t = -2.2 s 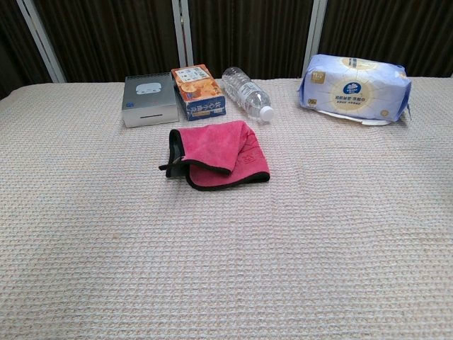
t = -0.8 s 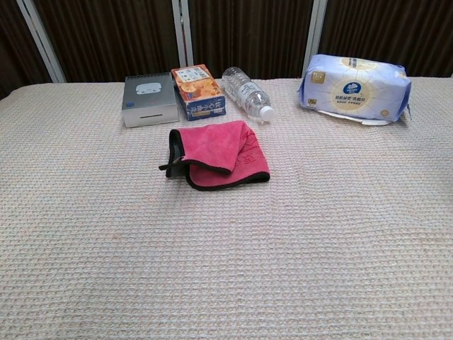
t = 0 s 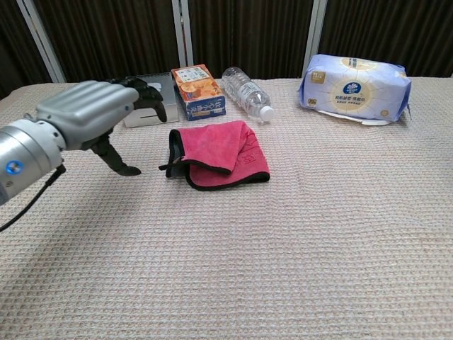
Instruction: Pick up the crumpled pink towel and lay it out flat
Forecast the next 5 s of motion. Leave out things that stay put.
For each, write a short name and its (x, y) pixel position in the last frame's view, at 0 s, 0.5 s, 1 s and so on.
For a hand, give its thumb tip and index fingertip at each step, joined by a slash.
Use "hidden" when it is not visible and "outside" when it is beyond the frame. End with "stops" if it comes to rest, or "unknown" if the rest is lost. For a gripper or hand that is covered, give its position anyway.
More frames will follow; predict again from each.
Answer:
pink towel with black trim: (218, 155) (218, 155) (218, 155) (218, 155) (217, 151) (224, 126) (259, 103) (308, 93) (298, 87) (297, 86) (291, 73)
left robot hand: (140, 172)/(165, 120) (187, 170)/(198, 138) (193, 165)/(199, 148) (190, 163)/(193, 152) (192, 137)/(196, 126) outside outside outside outside outside outside
right robot hand: outside outside outside outside outside outside outside outside (400, 89)/(402, 50) (365, 117)/(365, 80) (353, 123)/(354, 86)

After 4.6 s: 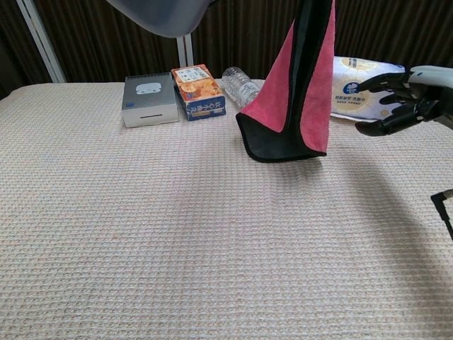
pink towel with black trim: (297, 86) (289, 68) (293, 58) (304, 58) (323, 60) (336, 62) (327, 62) (318, 62) (319, 63) (313, 61) (243, 49)
right robot hand: (355, 125)/(356, 89) (352, 122)/(353, 85) (348, 121)/(349, 84) (332, 131)/(333, 94) (324, 135)/(328, 99) (325, 134)/(333, 97) (331, 130)/(348, 89) (325, 128)/(351, 87) (325, 122)/(356, 86) (333, 120)/(366, 85) (338, 123)/(369, 88)

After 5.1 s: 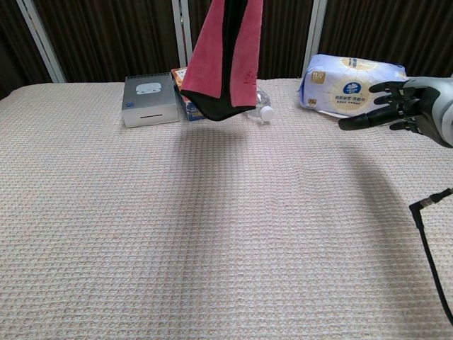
pink towel with black trim: (226, 47) (270, 73) (306, 76) (323, 76) (315, 72) (315, 73) (318, 74) (317, 75) (316, 79) (316, 67) (306, 71)
right robot hand: (338, 124)/(369, 89) (343, 130)/(372, 94) (344, 131)/(374, 97) (347, 132)/(370, 104) (348, 132)/(360, 117) (344, 135)/(358, 123) (352, 130)/(362, 122) (358, 122)/(367, 116) (384, 84)/(390, 76) (401, 33)/(406, 26) (396, 8)/(401, 3)

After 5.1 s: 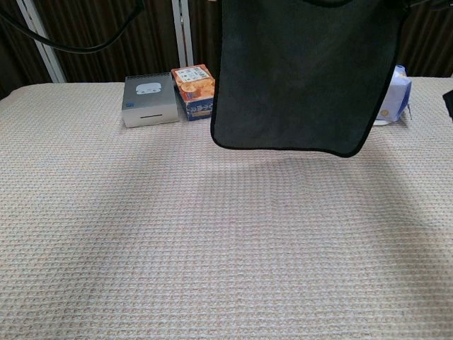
pink towel with black trim: (303, 72) (308, 62) (311, 62) (309, 110) (303, 144) (301, 157) (296, 171) (285, 183) (288, 196) (292, 206) (296, 219)
left robot hand: outside outside outside (224, 82)/(225, 74) (201, 126)/(199, 117) (188, 142)/(186, 133) (172, 157)/(172, 149) (170, 188)/(170, 179) (177, 208)/(177, 199) (181, 232)/(183, 223) (176, 267)/(183, 258)
right robot hand: (394, 4)/(399, 0) outside outside (394, 84)/(396, 74) (403, 136)/(409, 127) (411, 159)/(423, 150) (411, 185)/(424, 176) (401, 213)/(417, 208) (395, 235)/(412, 229) (399, 255)/(416, 249) (408, 281)/(424, 275)

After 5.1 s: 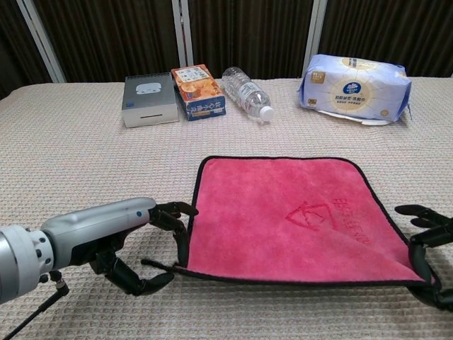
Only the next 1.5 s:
pink towel with black trim: (297, 222) (300, 239) (297, 240) (298, 242)
left robot hand: (173, 275)/(183, 266) (154, 307)/(194, 236) (130, 274)/(178, 193) (93, 200)/(138, 117)
right robot hand: (410, 288)/(425, 280) (419, 306)/(431, 293) (415, 302)/(396, 203) outside

